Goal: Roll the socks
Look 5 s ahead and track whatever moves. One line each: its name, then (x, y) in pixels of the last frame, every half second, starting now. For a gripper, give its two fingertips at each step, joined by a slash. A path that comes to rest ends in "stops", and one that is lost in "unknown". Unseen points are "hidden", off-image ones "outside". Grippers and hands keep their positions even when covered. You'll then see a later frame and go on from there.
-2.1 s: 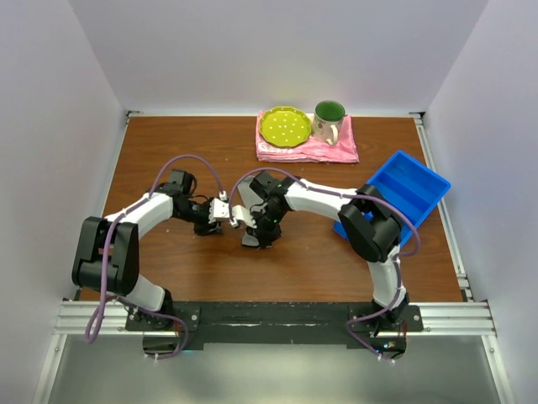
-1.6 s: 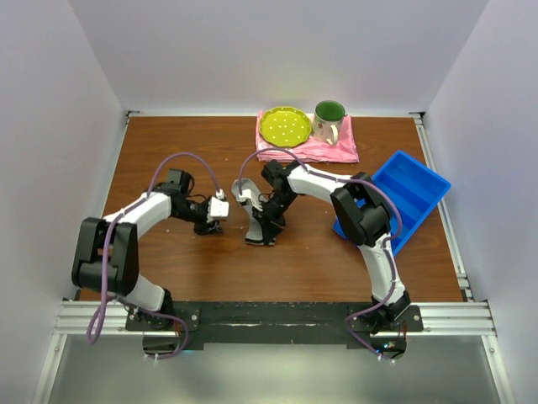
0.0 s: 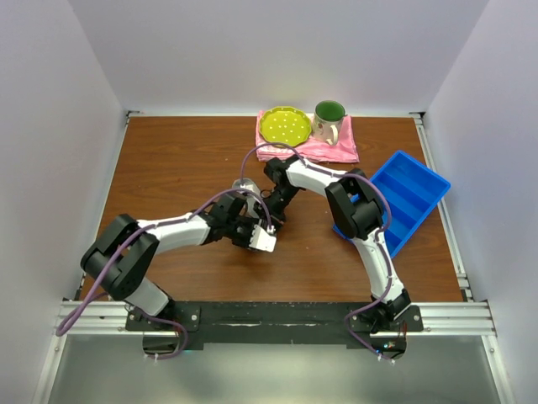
robot's right gripper: (265, 240)/(266, 239) (266, 239)/(267, 236) (281, 209)/(285, 192) (316, 224)/(322, 200) (310, 240)/(312, 214) (290, 241)/(289, 217) (276, 248)/(274, 228) (273, 245)/(272, 232) (272, 242)/(271, 238) stops

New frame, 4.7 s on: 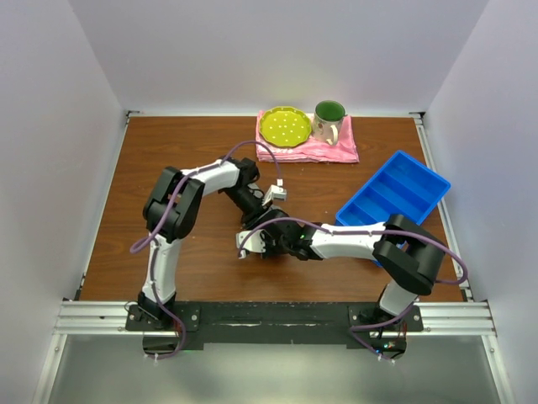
robot's left gripper: (265, 235)/(265, 241) (263, 221)/(261, 229) (245, 207)/(243, 220) (242, 214)/(239, 229) (241, 214)/(239, 229) (245, 223)/(243, 239) (249, 228)/(246, 245) (252, 232)/(249, 249) (256, 229)/(254, 246) (260, 228)/(258, 245) (261, 228)/(260, 244)

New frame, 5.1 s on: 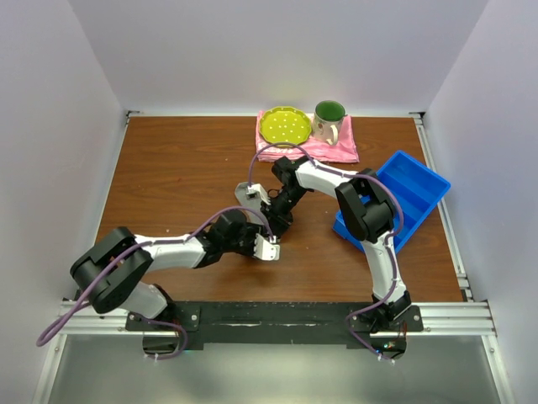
grey sock with black stripes: (257, 211) (257, 211) (261, 210) (268, 211) (272, 214) (272, 215) (270, 216) (269, 217) stops
robot's left gripper: (262, 229)/(260, 242) (262, 233)/(262, 236) (265, 233)/(265, 236) (267, 232)/(266, 235) (268, 230)/(267, 233) (269, 235)/(268, 237) (267, 239)/(267, 240) (266, 242)/(266, 243) stops
robot's right gripper: (272, 239)/(272, 238) (273, 239)/(273, 237) (282, 230)/(284, 219) (301, 205)/(307, 185) (315, 210)/(324, 183) (306, 232)/(308, 204) (292, 237)/(292, 210) (285, 247)/(282, 223) (280, 249)/(277, 230) (278, 247)/(276, 237) (276, 246)/(275, 241)

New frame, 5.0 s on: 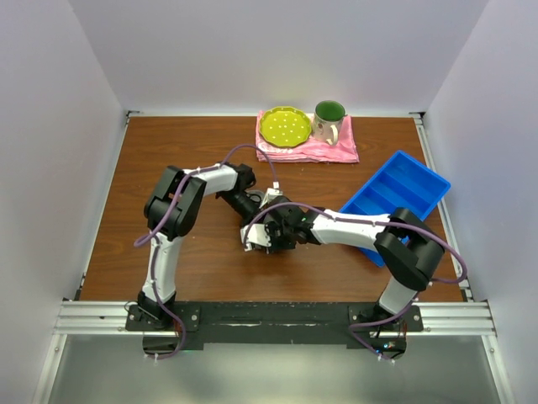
robot's left gripper: (264, 242)/(264, 245) (261, 239)/(259, 248) (254, 219)/(253, 237) (233, 211)/(232, 231) (230, 226)/(226, 247) (241, 230)/(236, 251) (254, 227)/(249, 248) (259, 231)/(255, 246) (258, 236)/(258, 237) stops
robot's right gripper: (276, 246)/(275, 241) (273, 248)/(272, 243) (272, 249)/(271, 244) (269, 248)/(268, 243) (269, 244)/(268, 240) (269, 242)/(268, 239) (268, 242)/(268, 239) (268, 241)/(268, 239) (268, 241)/(268, 239) (279, 229)/(279, 217) (291, 223)/(294, 207)

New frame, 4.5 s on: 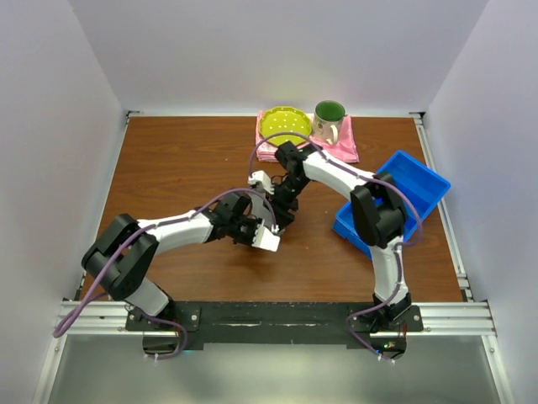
robot's right gripper: (277, 230)/(278, 218) (291, 223)/(293, 207) (294, 214)/(302, 196) (303, 197)/(317, 177) (309, 207)/(319, 181) (303, 231)/(307, 203) (300, 235)/(302, 208) (298, 244)/(297, 217) (291, 250)/(288, 223) (284, 253)/(280, 229) (278, 246)/(275, 228)

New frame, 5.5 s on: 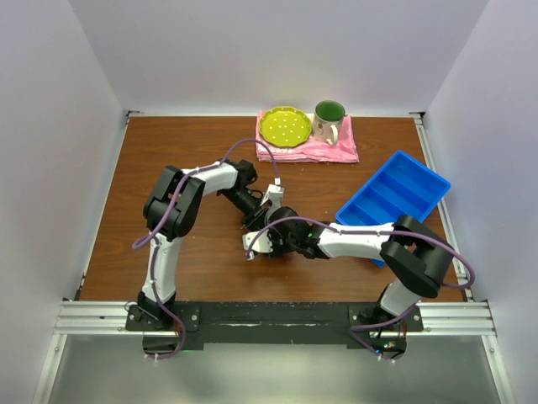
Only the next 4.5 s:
grey sock with black stripes: (269, 220) (269, 220) (269, 220) (267, 219) (267, 219) (267, 219) (265, 218) (262, 217) stops
robot's left gripper: (267, 239)/(267, 240) (268, 237)/(267, 243) (265, 233)/(263, 247) (242, 205)/(245, 225) (218, 168)/(228, 190) (183, 143)/(204, 163) (185, 156)/(208, 178) (214, 184)/(224, 212) (225, 204)/(228, 234) (239, 218)/(237, 247)

